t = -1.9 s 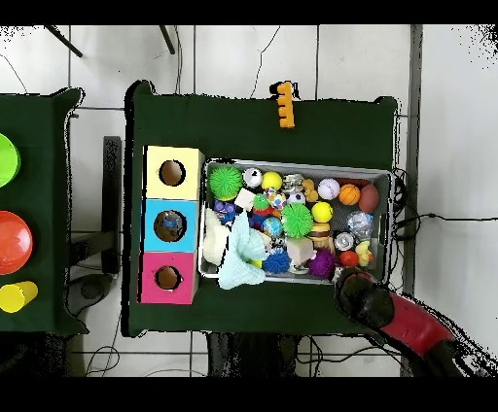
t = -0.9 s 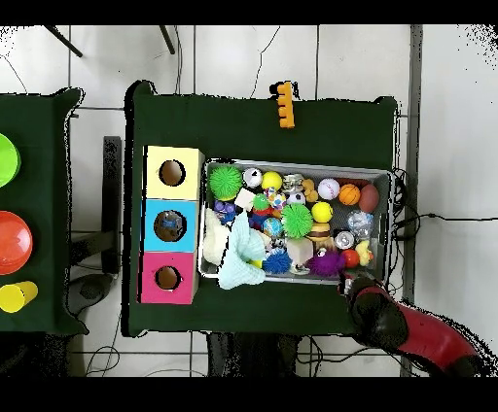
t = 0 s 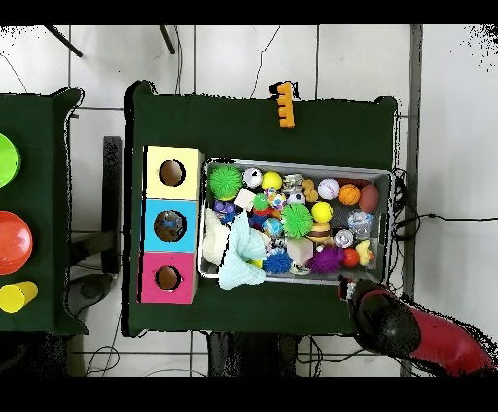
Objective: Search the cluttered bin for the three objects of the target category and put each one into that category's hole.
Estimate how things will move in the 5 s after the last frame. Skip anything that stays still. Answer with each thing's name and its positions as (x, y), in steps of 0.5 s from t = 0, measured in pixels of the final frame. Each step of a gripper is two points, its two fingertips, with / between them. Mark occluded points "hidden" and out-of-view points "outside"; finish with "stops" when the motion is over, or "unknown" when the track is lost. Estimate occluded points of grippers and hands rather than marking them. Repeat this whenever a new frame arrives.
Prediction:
gripper: (347, 276)/(362, 278) (335, 272)/(349, 273) (326, 267)/(340, 268) (331, 257)/(344, 258) (335, 241)/(349, 243) (338, 234)/(352, 236) (345, 228)/(359, 230) (349, 228)/(362, 231) (356, 220)/(369, 223) (367, 207)/(380, 210) (372, 197)/(386, 201)

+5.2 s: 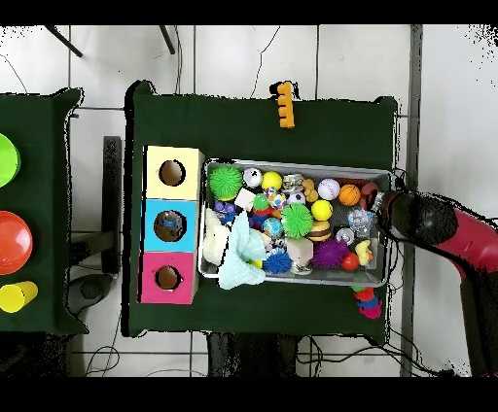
gripper: (371, 196)/(385, 200) (368, 199)/(382, 202) (368, 200)/(382, 203) (360, 199)/(375, 202) (332, 197)/(346, 199) (333, 202)/(347, 203) (352, 207)/(366, 209) (357, 208)/(371, 211) (349, 210)/(363, 212) (331, 217)/(345, 219) (321, 224)/(336, 225)

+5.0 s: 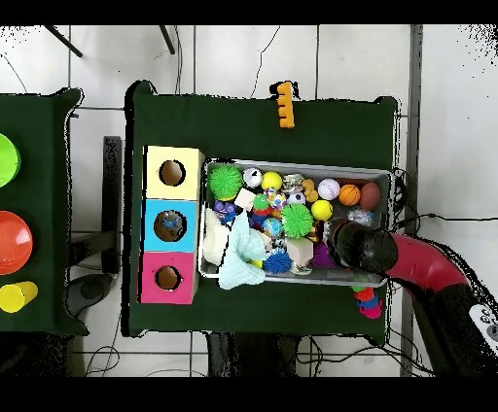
gripper: (321, 225)/(335, 226) (328, 227)/(342, 229) (340, 232)/(353, 235) (341, 231)/(355, 233) (342, 219)/(356, 221) (346, 206)/(360, 208) (349, 198)/(362, 201) (351, 195)/(365, 197) (354, 196)/(367, 199) (347, 205)/(360, 206) (335, 204)/(348, 204)

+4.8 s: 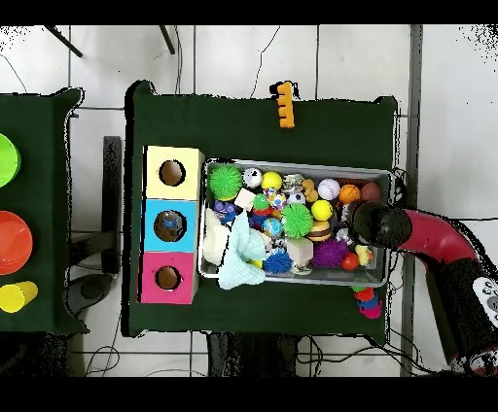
clear plastic-wrapped ball: (358, 223) (350, 227) (349, 230) stops
gripper: (343, 206)/(357, 207) (334, 205)/(348, 205) (339, 207)/(352, 207) (355, 210)/(355, 210) (356, 210)/(356, 210) (355, 210)/(357, 210) (350, 210)/(364, 210) (350, 211)/(364, 211) (344, 220)/(358, 220) stops

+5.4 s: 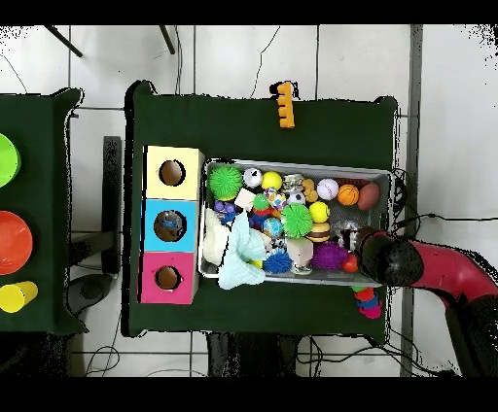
gripper: (348, 229)/(363, 228) (359, 236)/(374, 236) (363, 244)/(378, 244) (360, 253)/(374, 253) (354, 257)/(368, 256) (348, 258)/(362, 257) (340, 257)/(354, 256) (341, 257)/(354, 256) (348, 258)/(362, 257) (362, 257)/(377, 257) (360, 258)/(375, 258)

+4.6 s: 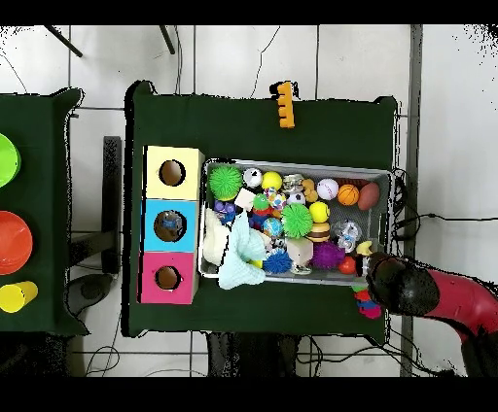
gripper: (362, 256)/(378, 257) (353, 260)/(368, 261) (341, 270)/(356, 270) (340, 271)/(354, 271) (334, 266)/(348, 266) (329, 250)/(343, 251) (332, 236)/(346, 237) (343, 221)/(357, 223) (357, 208)/(371, 210) (360, 206)/(373, 208) (361, 211)/(374, 213)

